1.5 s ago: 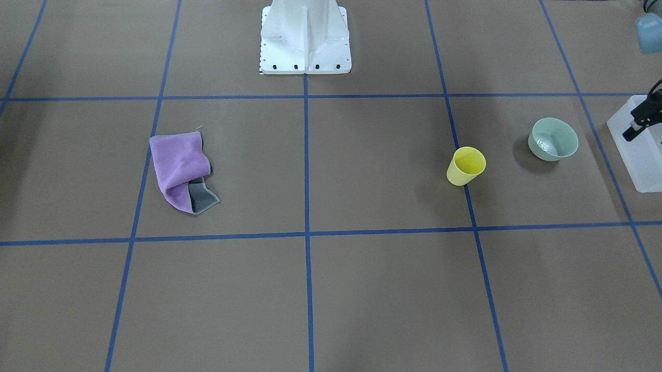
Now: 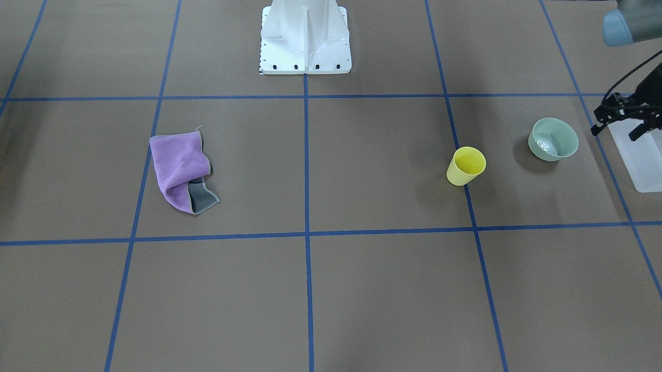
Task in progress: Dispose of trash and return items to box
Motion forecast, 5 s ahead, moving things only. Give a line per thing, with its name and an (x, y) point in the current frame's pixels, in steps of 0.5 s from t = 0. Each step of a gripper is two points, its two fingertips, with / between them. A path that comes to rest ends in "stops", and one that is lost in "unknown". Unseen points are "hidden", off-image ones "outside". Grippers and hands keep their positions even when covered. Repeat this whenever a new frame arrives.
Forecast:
pale green bowl: (552, 139) (552, 139) (552, 139) (538, 136) (537, 135) (537, 135) (537, 135) (537, 135) (542, 127) (546, 121) hidden
robot's left gripper: (631, 138)/(596, 133) (592, 145)/(560, 138) (584, 147)/(557, 140) (561, 134)/(558, 133) (565, 128)/(565, 128) (587, 139)/(569, 136) (577, 137)/(553, 133) (559, 136)/(552, 135) (550, 133)/(549, 132) (582, 126)/(582, 125) outside

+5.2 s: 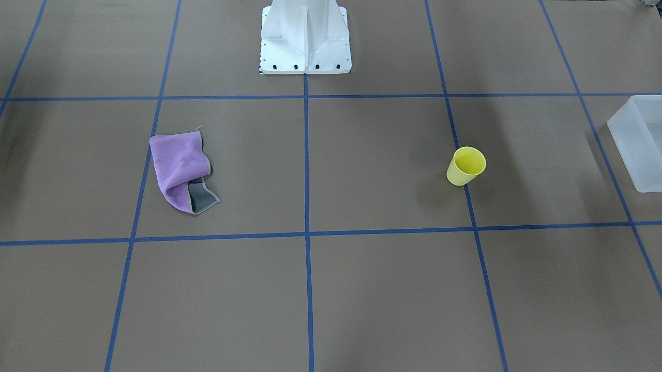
robot's left gripper: outside outside outside outside outside outside outside (591, 157)/(555, 157) (525, 162)/(491, 162) (507, 164)/(475, 163) (498, 168)/(471, 167)
robot's right gripper: outside outside outside outside outside outside outside outside outside outside (1, 175)/outside

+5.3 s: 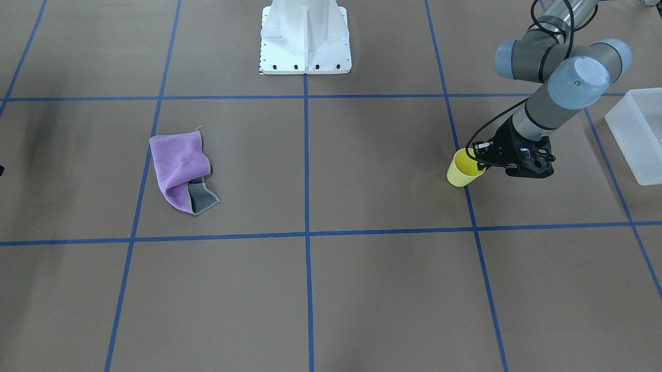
yellow cup: (465, 166) (472, 161) (554, 157) (629, 154) hidden hidden hidden hidden hidden hidden hidden
robot's left gripper: (484, 168)/(475, 168) (481, 160)/(480, 160) (549, 166)/(548, 166) (661, 155)/(660, 155) outside outside outside outside outside outside outside
robot's right gripper: (2, 175)/outside (37, 174)/outside (103, 169)/(65, 173) (140, 167)/(103, 171) (149, 164)/(112, 169) (158, 163)/(121, 169) (164, 163)/(127, 168) (175, 165)/(139, 170) (181, 173)/(145, 178) (181, 176)/(147, 181) (179, 183)/(164, 185)

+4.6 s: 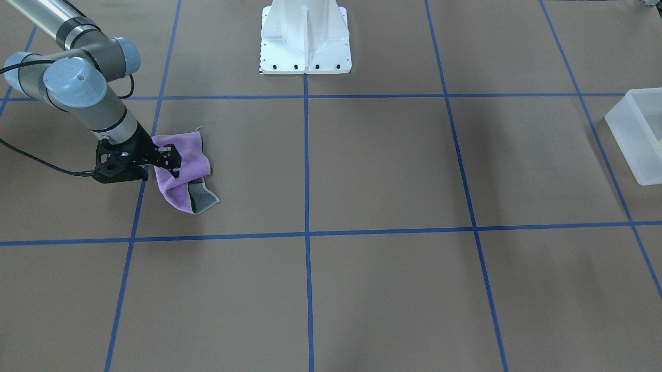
purple and grey cloth: (183, 172) (183, 172) (183, 172) (183, 172) (183, 172) (177, 175) (152, 192) hidden hidden hidden hidden
robot's left gripper: outside outside outside outside/(661, 161) outside/(661, 158) outside/(661, 158) (657, 174)/(625, 170) (551, 191)/(522, 191) (491, 191)/(462, 193) stops
robot's right gripper: (180, 177)/(149, 181) (177, 185)/(170, 186) (169, 185)/(169, 185) (178, 189)/(162, 189) (186, 192)/(159, 189) (177, 193)/(171, 192) (153, 190)/(152, 189) (68, 174)/(67, 174) outside outside outside

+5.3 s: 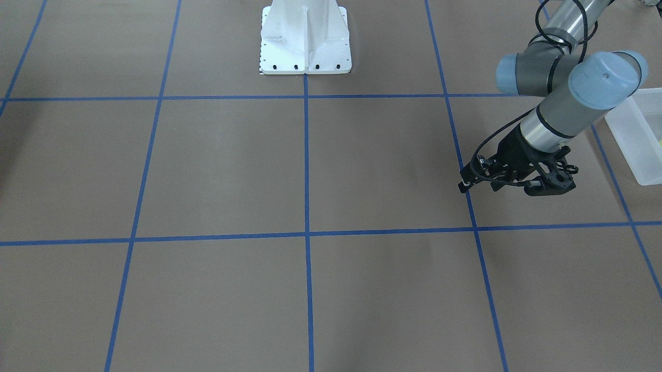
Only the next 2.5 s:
robot's left gripper: (490, 188)/(460, 189) (540, 181)/(505, 177) outside/(623, 165) outside outside outside

